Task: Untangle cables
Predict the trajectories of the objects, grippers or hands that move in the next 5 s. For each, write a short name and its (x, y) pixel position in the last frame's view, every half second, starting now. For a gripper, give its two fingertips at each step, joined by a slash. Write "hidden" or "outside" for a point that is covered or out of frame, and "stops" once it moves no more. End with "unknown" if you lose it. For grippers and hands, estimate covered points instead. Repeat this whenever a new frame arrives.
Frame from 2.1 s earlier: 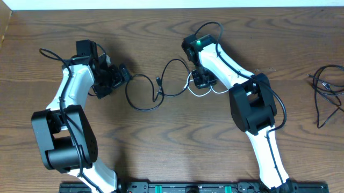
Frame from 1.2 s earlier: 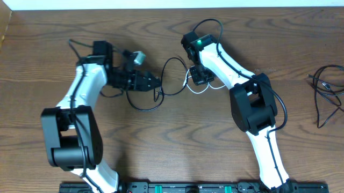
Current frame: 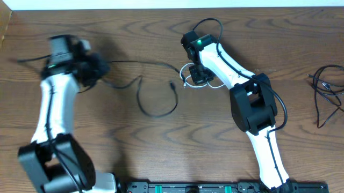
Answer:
black cable: (145, 86) (109, 94) (93, 99) (114, 97) (121, 94) stops
white cable: (199, 77) (200, 78) (201, 78) (203, 75) (202, 76) (204, 74) (209, 68) (218, 62) (268, 52) (312, 64) (320, 70)
robot's left gripper: (105, 66)/(106, 66) (73, 74)/(74, 73) (110, 75)/(111, 73) (133, 86)/(144, 80) (133, 83)/(151, 75) (135, 79)/(154, 74) (128, 79)/(148, 75) stops
robot's right gripper: (206, 81)/(206, 81) (206, 81)/(206, 81) (204, 81)/(209, 80) (199, 82)/(210, 78) (201, 81)/(207, 80) (204, 81)/(204, 81) (208, 82)/(208, 82) (228, 62)/(228, 62) (278, 52)/(278, 52) (306, 50)/(327, 60) (301, 50)/(327, 61)

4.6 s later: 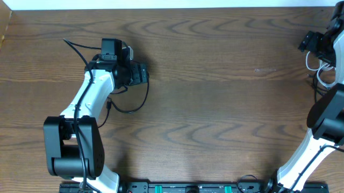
black cable: (121, 94) (121, 94) (121, 94) (121, 94) (121, 94) (120, 94) (119, 94) (135, 81) stops
robot's left gripper: (128, 79)/(148, 75) (128, 79)/(148, 75) (128, 79)/(148, 74) (127, 79)/(147, 74) (116, 85)/(137, 76) (65, 94)/(88, 76) (84, 103)/(101, 91) (112, 92)/(126, 82) (112, 89)/(127, 80) (109, 89)/(124, 80) (109, 89)/(124, 80)
robot's right gripper: (305, 49)/(330, 62) (298, 51)/(324, 61) (263, 47)/(285, 56) (214, 65)/(235, 67) (190, 69)/(211, 68) (190, 69)/(210, 68) (189, 68)/(210, 67) (181, 70)/(199, 69) (164, 75)/(180, 72) (154, 70)/(170, 63) (151, 64)/(167, 56)

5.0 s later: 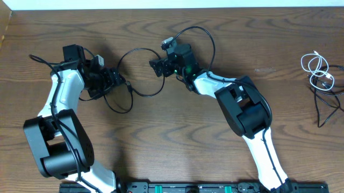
black cable: (135, 81) (133, 86) (132, 94) (123, 116) (122, 120) (123, 117) (126, 117) (126, 118) (121, 122) (121, 122) (124, 122)
robot's left gripper: (109, 89)/(124, 80) (109, 89)/(124, 80) (109, 89)/(124, 80) (109, 89)/(124, 80) (109, 89)/(124, 80) (109, 89)/(124, 80) (117, 87)/(132, 79) (119, 86)/(136, 79) stops
robot's right gripper: (151, 64)/(167, 56) (155, 63)/(155, 63) (152, 79)/(152, 79) (141, 95)/(143, 93) (139, 102)/(146, 99) (138, 93)/(150, 87) (152, 78)/(168, 74) (141, 90)/(152, 87) (145, 93)/(152, 91) (138, 95)/(155, 90) (144, 99)/(157, 95)

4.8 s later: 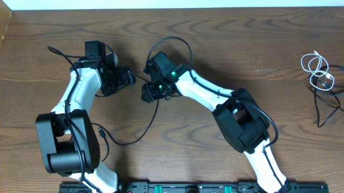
black cable: (124, 122) (125, 122) (127, 122) (134, 117) (152, 108) (192, 91) (203, 88) (195, 96) (192, 100) (189, 105) (192, 102)
robot's right gripper: (143, 99)/(155, 95) (147, 100)/(161, 95) (151, 95)/(166, 90) (165, 98)/(165, 98) (199, 77)/(199, 77) (249, 45)/(249, 45) (231, 54)/(231, 54) (209, 70)/(209, 70) (189, 89)/(189, 89) (171, 103)/(177, 100) (168, 108)/(179, 101)

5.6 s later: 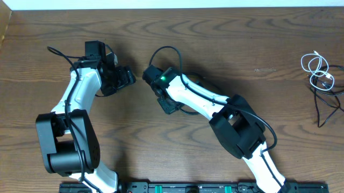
black cable: (197, 94) (205, 81) (236, 78) (257, 80) (267, 84) stops
robot's right gripper: (178, 105)/(178, 105) (194, 82)/(194, 82) (227, 72)/(227, 72) (256, 77)/(256, 76) (243, 78)/(270, 76) (229, 70)/(254, 71) (228, 70)/(253, 72) (228, 70)/(253, 72) (233, 52)/(260, 55) (252, 35)/(285, 39) (251, 32)/(285, 34)

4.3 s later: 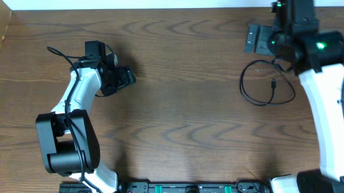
robot's right gripper: (249, 37)/(282, 42) (251, 33)/(285, 35) (261, 31)/(297, 32) (263, 38)/(301, 34) (267, 76)/(302, 74) (272, 99)/(307, 96) (263, 101)/(294, 101) (257, 107)/(286, 107) stops

